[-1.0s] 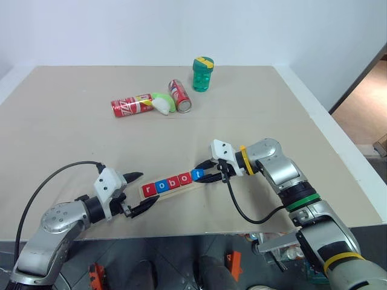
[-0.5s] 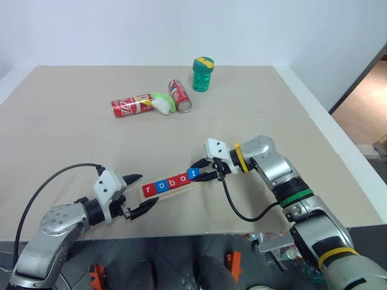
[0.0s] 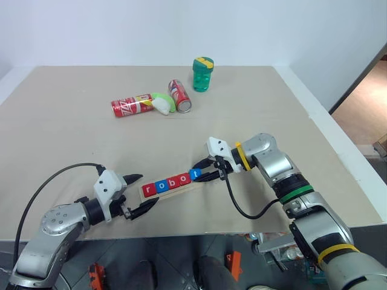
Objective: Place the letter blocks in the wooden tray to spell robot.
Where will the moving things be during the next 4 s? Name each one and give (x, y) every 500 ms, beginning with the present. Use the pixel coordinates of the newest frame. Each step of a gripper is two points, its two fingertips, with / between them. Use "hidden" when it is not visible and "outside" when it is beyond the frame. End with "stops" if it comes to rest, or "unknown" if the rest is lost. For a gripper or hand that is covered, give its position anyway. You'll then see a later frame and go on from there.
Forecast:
left gripper: (143, 176)/(159, 197) (143, 177)/(158, 199) (143, 176)/(159, 198) (143, 173)/(160, 195) (143, 172)/(160, 193) (151, 170)/(167, 194) (149, 171)/(166, 194) stops

